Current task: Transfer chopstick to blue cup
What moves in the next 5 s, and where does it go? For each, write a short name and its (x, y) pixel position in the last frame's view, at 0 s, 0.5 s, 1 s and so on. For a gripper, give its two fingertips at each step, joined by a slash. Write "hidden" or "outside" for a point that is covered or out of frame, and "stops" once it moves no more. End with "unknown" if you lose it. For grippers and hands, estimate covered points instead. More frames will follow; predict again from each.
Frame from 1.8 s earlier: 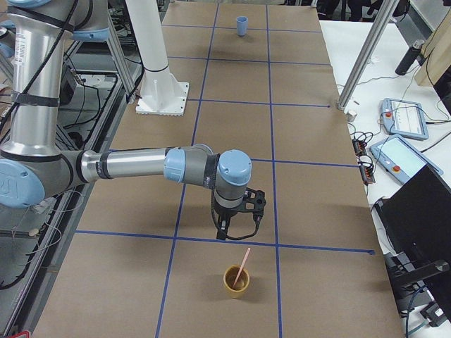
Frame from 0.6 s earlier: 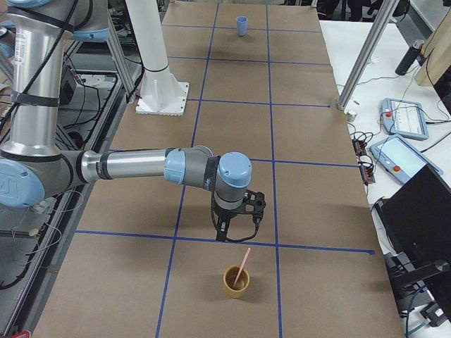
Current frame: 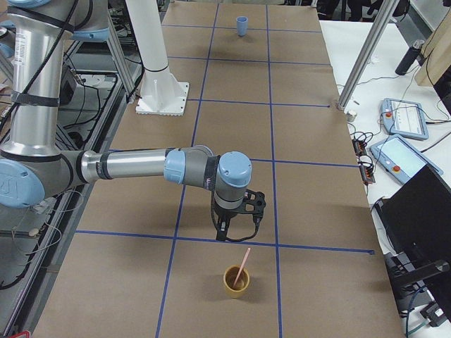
blue cup: (242, 26) (242, 26) (242, 26) (242, 26) (242, 26) (244, 26) (246, 25) (258, 28) (268, 34) (266, 60) (263, 85)
robot's left gripper: outside/(256, 0) (254, 1)/(253, 7) (246, 11)/(246, 16) (244, 14)/(244, 19) (243, 18)/(242, 24) (243, 23)/(242, 26) (247, 25)/(246, 25) (259, 16)/(259, 16) (266, 36)/(266, 36) (263, 69)/(263, 69) (262, 88)/(262, 88)

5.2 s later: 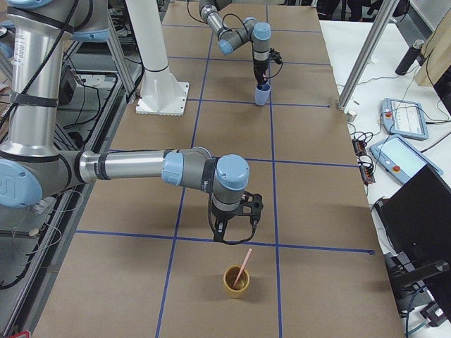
tan cup: (236, 281) (236, 281) (236, 281) (236, 281) (236, 281) (236, 281) (236, 281) (236, 281) (233, 278) (230, 275) (227, 273)
robot's left gripper: (260, 90)/(260, 91) (257, 84)/(261, 90) (261, 60)/(267, 67) (263, 32)/(269, 39) (265, 26)/(269, 33) stops
robot's right gripper: (223, 213)/(218, 238) (224, 212)/(220, 237) (227, 207)/(224, 232) (225, 216)/(221, 241) (241, 233)/(244, 259) (251, 242)/(257, 266) (248, 248)/(253, 267) (250, 252)/(252, 264) (251, 253)/(253, 260) stops

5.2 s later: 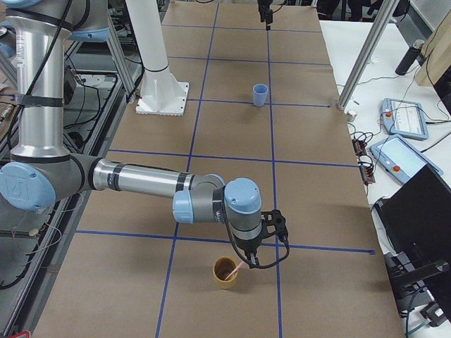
pink chopstick: (237, 269) (237, 275) (251, 254) (268, 222) (289, 163) (286, 128) (283, 94) (279, 59) (275, 67) (271, 75) (268, 81)
robot's left gripper: (263, 25)/(268, 33) (263, 25)/(268, 33) (264, 25)/(269, 33) (263, 26)/(269, 33) (270, 18)/(274, 26) (277, 9)/(279, 18) (280, 5)/(280, 12) stops
robot's right gripper: (251, 258)/(252, 261) (254, 262)/(254, 264) (265, 241)/(266, 244) (288, 206)/(289, 208) (310, 143)/(311, 145) (309, 96)/(309, 97) (300, 62)/(299, 64) (292, 53)/(292, 54) (291, 61)/(290, 62) (284, 68)/(283, 69) (278, 74)/(278, 75)

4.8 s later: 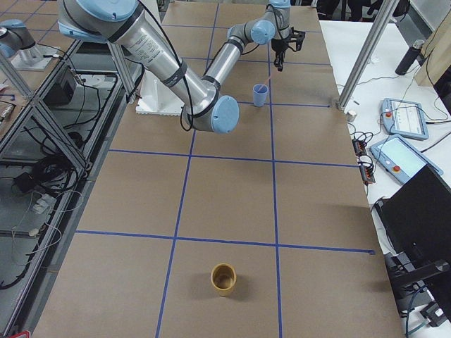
pink chopstick: (268, 79) (268, 83) (267, 88) stops
robot's left gripper: (280, 4)/(280, 11) (280, 4)/(280, 11) (280, 4)/(280, 11) (280, 4)/(280, 10) outside/(281, 7) outside/(277, 6) outside/(274, 1) outside/(266, 2) stops
robot's right gripper: (280, 71)/(280, 73) (276, 77)/(275, 78) (274, 79)/(274, 80) (275, 71)/(273, 82) (278, 74)/(275, 87) (277, 117)/(276, 134) (270, 168)/(266, 188) (256, 201)/(255, 225) (251, 224)/(250, 250) stops

